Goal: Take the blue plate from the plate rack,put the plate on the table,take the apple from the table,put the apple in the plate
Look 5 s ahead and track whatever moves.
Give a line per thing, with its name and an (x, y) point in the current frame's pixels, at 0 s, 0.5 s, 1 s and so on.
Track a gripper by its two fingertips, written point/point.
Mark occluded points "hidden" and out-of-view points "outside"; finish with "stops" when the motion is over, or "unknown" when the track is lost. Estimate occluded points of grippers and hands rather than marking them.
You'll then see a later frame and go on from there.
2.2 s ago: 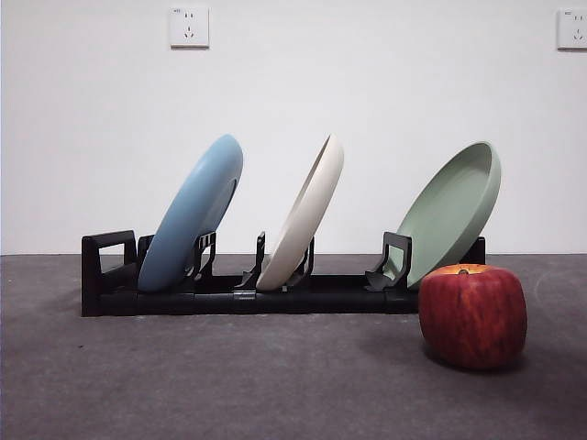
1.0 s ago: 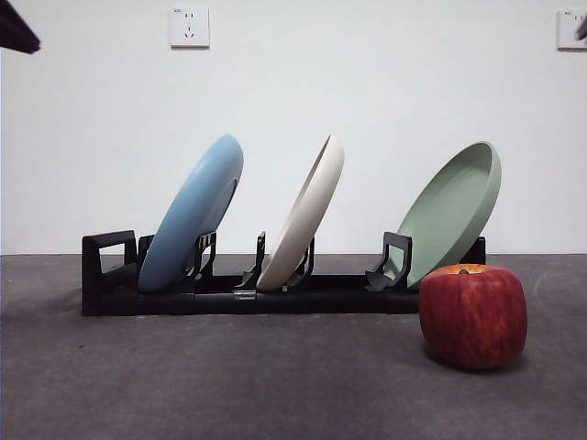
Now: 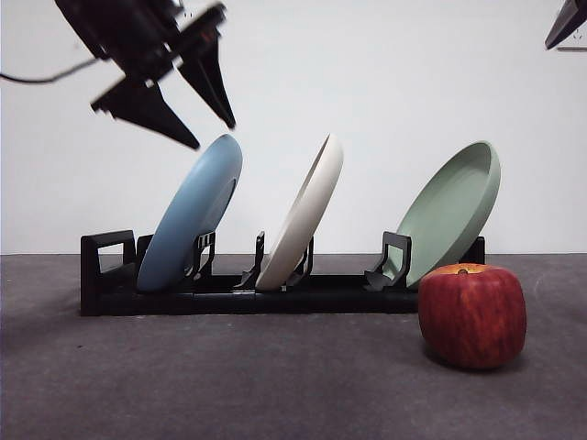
blue plate: (191, 214) (197, 191) (147, 98) (91, 28) (158, 175) (233, 341) (235, 347) stops
red apple: (472, 316) (472, 316) (472, 316) (472, 316) (472, 316) (472, 316) (472, 316) (478, 316) (444, 243) (302, 163) (255, 257)
left gripper: (198, 148)/(233, 127) (220, 128)/(236, 123) outside outside (217, 153)/(227, 145) (301, 316)/(321, 304) (311, 141)/(378, 143) outside outside outside outside
right gripper: (547, 48)/(585, 104) (547, 48)/(585, 104) (547, 49)/(585, 105) (548, 50)/(585, 106) (549, 51)/(585, 107) (534, 52)/(581, 109) (475, 63)/(555, 120) (428, 241)/(520, 238) (392, 265)/(489, 240) (246, 176)/(347, 173) (199, 277)/(302, 257)

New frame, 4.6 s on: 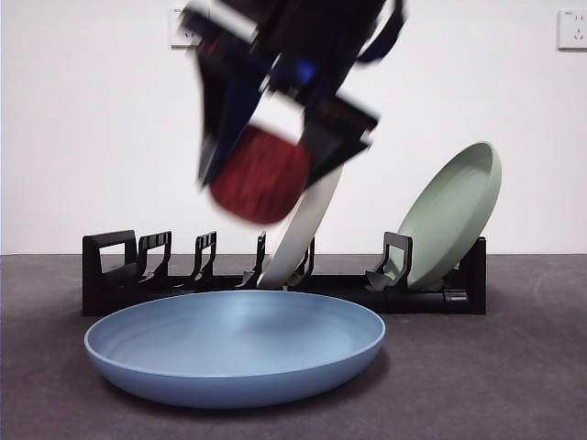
red apple: (260, 174) (254, 281) (233, 309) (227, 310) stops
left gripper: outside outside outside outside (0, 78)/(72, 71) (0, 120)/(48, 115) outside outside outside outside outside
right gripper: (203, 186)/(305, 186) (198, 303)/(301, 277) (229, 169)/(319, 180) outside (493, 69)/(585, 96) (538, 146)/(585, 167) (552, 171)/(585, 190) (552, 171)/(585, 191) (552, 171)/(585, 191) (552, 171)/(585, 191) outside

